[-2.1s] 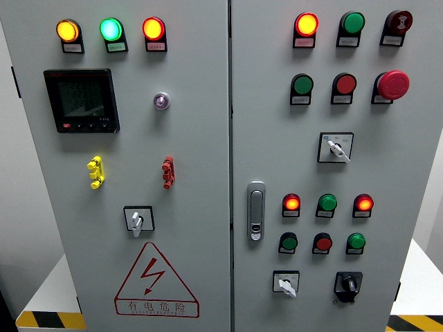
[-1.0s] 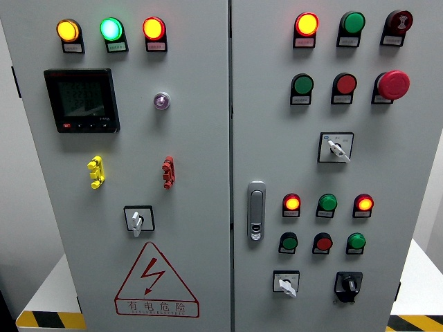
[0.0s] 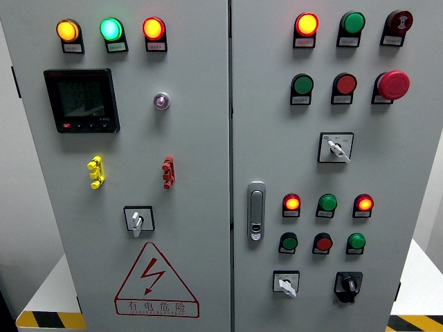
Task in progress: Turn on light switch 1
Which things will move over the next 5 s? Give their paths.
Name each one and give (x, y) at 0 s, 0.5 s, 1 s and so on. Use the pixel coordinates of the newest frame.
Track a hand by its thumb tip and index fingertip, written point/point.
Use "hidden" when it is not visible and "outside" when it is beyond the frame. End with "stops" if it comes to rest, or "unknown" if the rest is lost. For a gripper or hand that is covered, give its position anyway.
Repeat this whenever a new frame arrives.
grey five-fingered robot hand: outside outside outside outside outside outside outside outside outside (128, 323)/(133, 313) (132, 307)/(137, 297)

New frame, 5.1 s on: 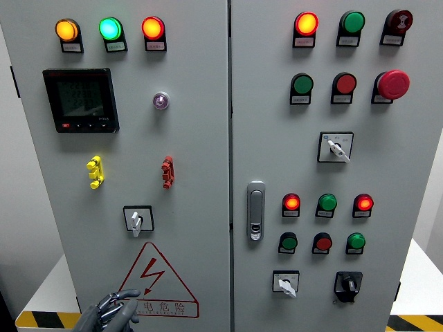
grey five-fingered robot hand: (134, 302)/(138, 293) (133, 277)/(136, 272) (132, 253)/(130, 255) (135, 246)/(131, 245) (131, 238)/(127, 239) (131, 231)/(126, 233) (135, 230)/(129, 233) (136, 228)/(129, 233) (137, 224)/(129, 229) stops

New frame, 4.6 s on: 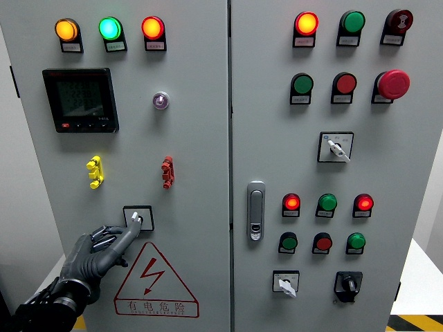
grey five-fingered robot hand: (136, 225)/(129, 230) (141, 223)/(131, 230) (139, 219)/(131, 229) (139, 218)/(130, 230) stops

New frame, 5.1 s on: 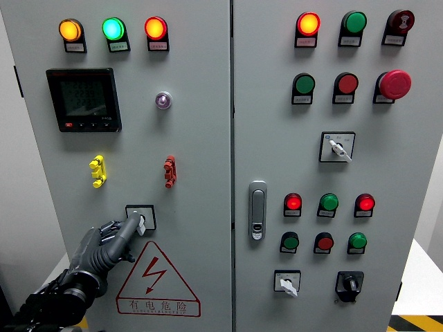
grey five-fingered robot hand: (136, 215)/(133, 225) (137, 215)/(134, 226) (137, 215)/(134, 226) (134, 216)/(134, 228) (133, 214)/(134, 228) (140, 215)/(134, 227) (144, 215)/(134, 227) (144, 219)/(134, 232) (146, 228)/(136, 239) (141, 280)/(132, 291) outside

